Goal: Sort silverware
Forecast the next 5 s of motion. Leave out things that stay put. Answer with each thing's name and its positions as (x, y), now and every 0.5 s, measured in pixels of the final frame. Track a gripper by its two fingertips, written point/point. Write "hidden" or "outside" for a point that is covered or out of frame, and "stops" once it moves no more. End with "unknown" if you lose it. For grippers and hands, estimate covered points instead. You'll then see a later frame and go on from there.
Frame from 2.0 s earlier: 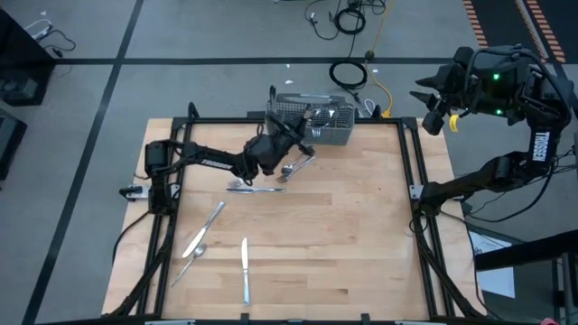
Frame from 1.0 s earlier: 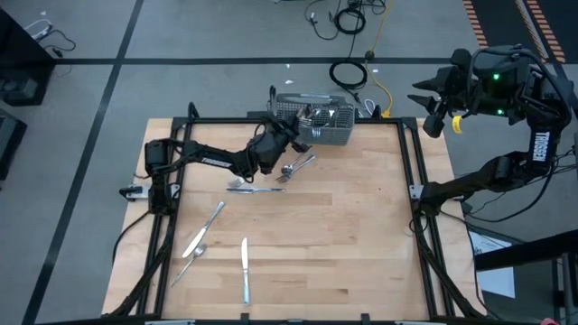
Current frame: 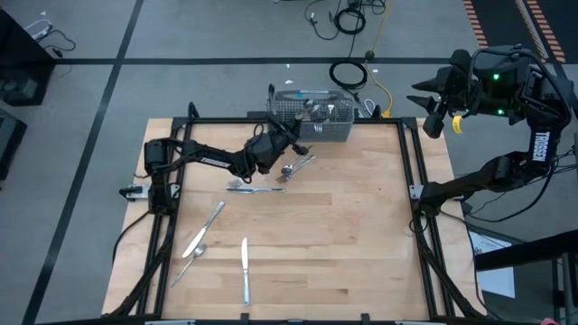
silver spoon: (297, 123) (302, 124) (299, 122) (294, 122) (290, 122) (295, 127) (304, 129) (305, 129) (306, 129) (312, 114) (323, 88)
robot's left gripper: (300, 112)/(300, 111) (303, 116)/(303, 115) (297, 115)/(297, 114) (296, 108)/(296, 107) (289, 99)/(288, 99) (302, 116)/(301, 116) (309, 121)/(308, 121) (311, 122)/(310, 122) (313, 125)/(313, 124) (312, 122)/(311, 121) (287, 102)/(284, 102)
robot's right gripper: (408, 96)/(412, 88) (407, 96)/(411, 88) (407, 96)/(411, 88) (407, 96)/(411, 88) (354, 117)/(354, 108) (321, 123)/(320, 110) (311, 126)/(311, 112) (306, 128)/(305, 116) (309, 124)/(309, 123) (311, 103)/(311, 103) (319, 81)/(319, 81)

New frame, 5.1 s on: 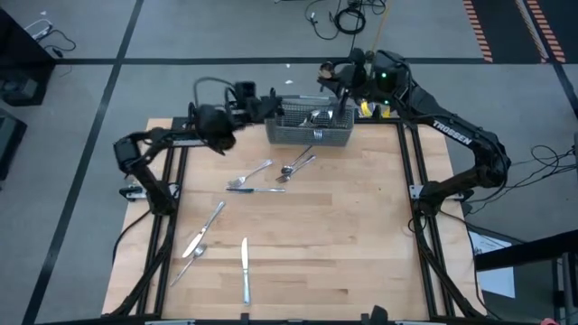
silver spoon: (325, 83) (303, 86) (293, 94) (292, 106) (294, 117) (293, 120) (293, 125) stops
robot's left gripper: (280, 101)/(278, 102) (267, 103)/(268, 105) (242, 99)/(243, 101) (238, 107)/(239, 108) (238, 108)/(240, 109) (238, 108)/(240, 109) (238, 108)/(240, 109) (235, 109)/(236, 111) (226, 118)/(227, 120) (225, 123)/(226, 124) (225, 124)/(226, 125)
robot's right gripper: (318, 79)/(318, 79) (296, 86)/(296, 86) (285, 91)/(285, 91) (293, 106)/(293, 106) (288, 115)/(288, 115) (291, 119)/(292, 117) (292, 100)/(299, 94) (300, 161)/(300, 151) (288, 171)/(285, 162) (284, 174)/(282, 165) (284, 173)/(284, 165)

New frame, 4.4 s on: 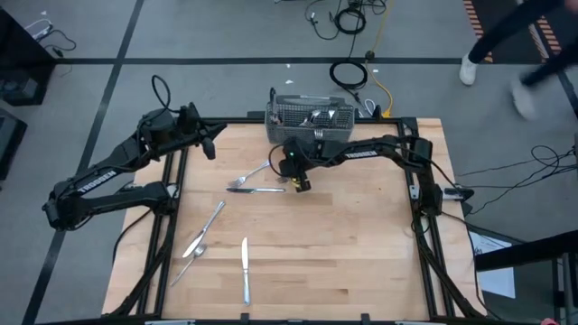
robot's left gripper: (225, 123)/(226, 124) (225, 124)/(226, 125) (225, 124)/(226, 125) (225, 124)/(226, 125) (225, 123)/(226, 125) (234, 151)/(236, 154) (258, 171)/(257, 179) (268, 174)/(266, 182) (269, 177)/(268, 184) (268, 174)/(269, 180) (270, 172)/(270, 172)
robot's right gripper: (285, 174)/(283, 165) (284, 176)/(283, 167) (286, 166)/(286, 165) (276, 161)/(276, 161) (273, 125)/(273, 125) (292, 138)/(292, 138) (331, 140)/(333, 133) (338, 144)/(340, 136) (338, 146)/(340, 138) stops

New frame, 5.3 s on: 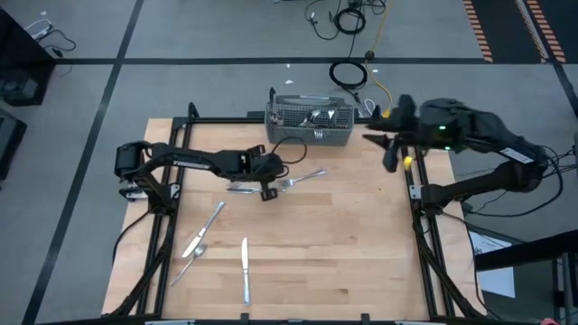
silver spoon: hidden (282, 138) (307, 129) (317, 112) (315, 107) (314, 103) (309, 107) (299, 112) (293, 118) hidden hidden
robot's left gripper: (276, 172)/(276, 172) (297, 160)/(297, 160) (318, 125)/(318, 125) (313, 98)/(313, 98) (313, 70)/(313, 70) (316, 91)/(316, 91) (310, 99)/(310, 99) (302, 103)/(302, 103) (297, 109)/(297, 109) (298, 115)/(301, 117) (308, 97)/(311, 102)
robot's right gripper: (362, 136)/(364, 128) (395, 123)/(398, 116) (398, 126)/(401, 119) stops

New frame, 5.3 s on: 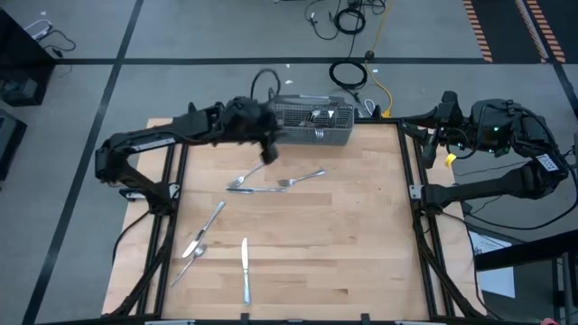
silver fork: (248, 173) (248, 173) (248, 173) (248, 173) (249, 172) (255, 169) (276, 159) (293, 149) (293, 160) (293, 171) (293, 175)
robot's left gripper: (282, 128)/(284, 134) (250, 177)/(252, 182) (229, 184)/(231, 189) (231, 186)/(231, 191) (230, 182)/(231, 187) (234, 183)/(234, 184) (263, 189)/(263, 189) (280, 161)/(280, 161) (285, 166)/(285, 166) (295, 181)/(295, 181) (298, 182)/(298, 182)
robot's right gripper: (398, 128)/(401, 121) (398, 128)/(401, 121) (391, 125)/(394, 118) (377, 128)/(381, 121) (376, 127)/(379, 120) (376, 127)/(379, 120) (373, 130)/(376, 122) (366, 129)/(368, 120) (334, 162)/(332, 153) (320, 187)/(313, 174) (310, 181)/(304, 170)

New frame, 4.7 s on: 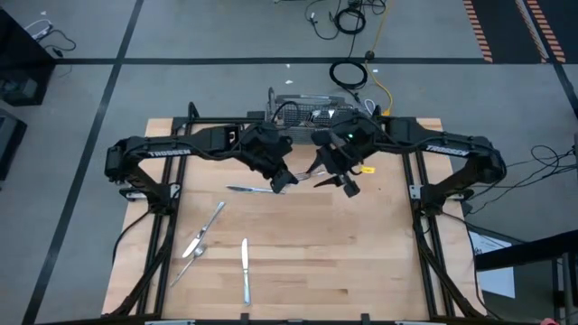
silver fork: (293, 175) (294, 175) (298, 175) (306, 171) (322, 106) (349, 87) (345, 93) (336, 98) (333, 102) (330, 105) (322, 112)
robot's left gripper: (297, 180)/(297, 180) (298, 181)/(298, 181) (301, 178)/(301, 178) (300, 173)/(301, 174) (296, 150)/(297, 153) (264, 100)/(265, 106) (247, 101)/(249, 107) (242, 109)/(244, 115) (244, 115)/(246, 120) stops
robot's right gripper: (315, 187)/(308, 175) (310, 177)/(304, 165) (306, 178)/(303, 173) (305, 170)/(305, 169) (315, 107)/(315, 107) (338, 60)/(338, 60) (344, 81)/(344, 81) (333, 87)/(333, 87) (330, 90)/(330, 90) (329, 92)/(329, 91) (329, 92)/(333, 86)

